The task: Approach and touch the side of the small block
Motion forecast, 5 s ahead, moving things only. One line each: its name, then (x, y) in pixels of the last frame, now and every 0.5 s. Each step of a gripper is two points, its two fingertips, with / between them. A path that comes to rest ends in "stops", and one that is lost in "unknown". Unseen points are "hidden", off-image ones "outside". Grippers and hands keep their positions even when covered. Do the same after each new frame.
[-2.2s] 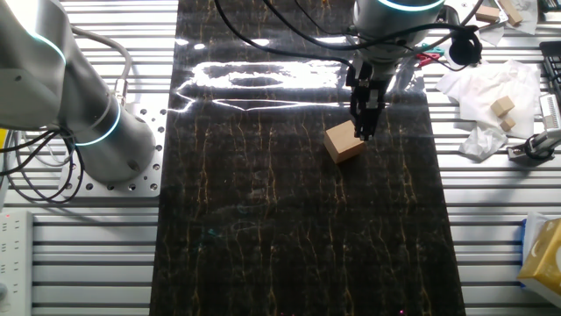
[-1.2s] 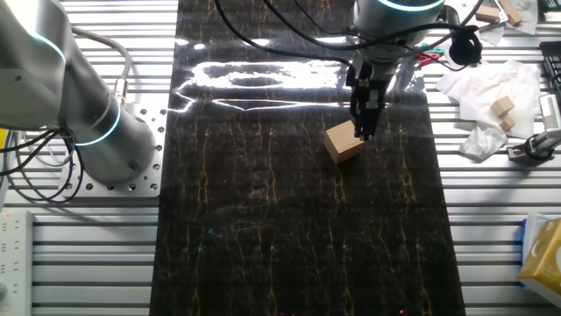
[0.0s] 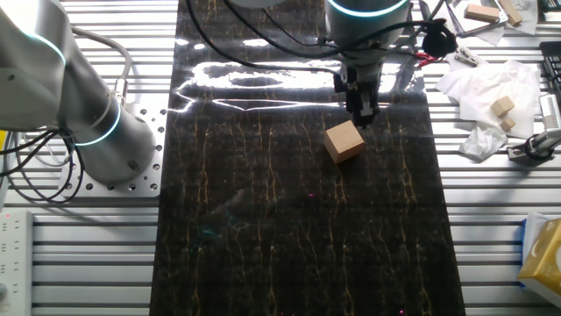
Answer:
gripper: (355, 103)/(359, 123) (355, 105)/(358, 122) (354, 105)/(357, 122) (353, 108)/(355, 116) (354, 98)/(356, 115) (353, 87)/(357, 118) (351, 86)/(356, 119) (351, 88)/(356, 120) (348, 89)/(354, 120) (345, 92)/(351, 123) (343, 95)/(349, 125)

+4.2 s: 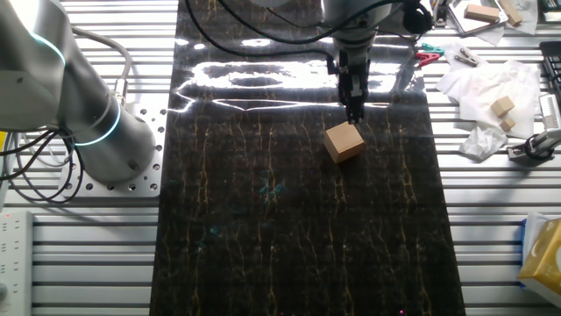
gripper: (347, 90)/(352, 121) (344, 93)/(350, 123) (342, 97)/(348, 127) (341, 99)/(347, 129) (341, 100)/(346, 130) (341, 106)/(345, 129) (341, 105)/(347, 132) (340, 110)/(350, 141) (339, 114)/(352, 149) (337, 114)/(353, 145) (341, 121)/(354, 149)

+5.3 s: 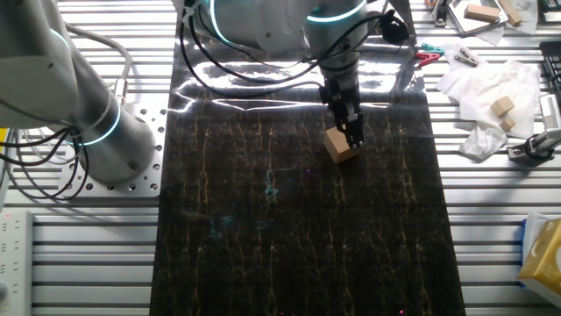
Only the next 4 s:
gripper: (341, 123)/(353, 148) (342, 126)/(355, 150) (343, 128)/(359, 150) (345, 128)/(358, 152) (345, 114)/(358, 151) (349, 104)/(356, 137) (349, 92)/(354, 127) (348, 91)/(351, 117) (345, 89)/(348, 115)

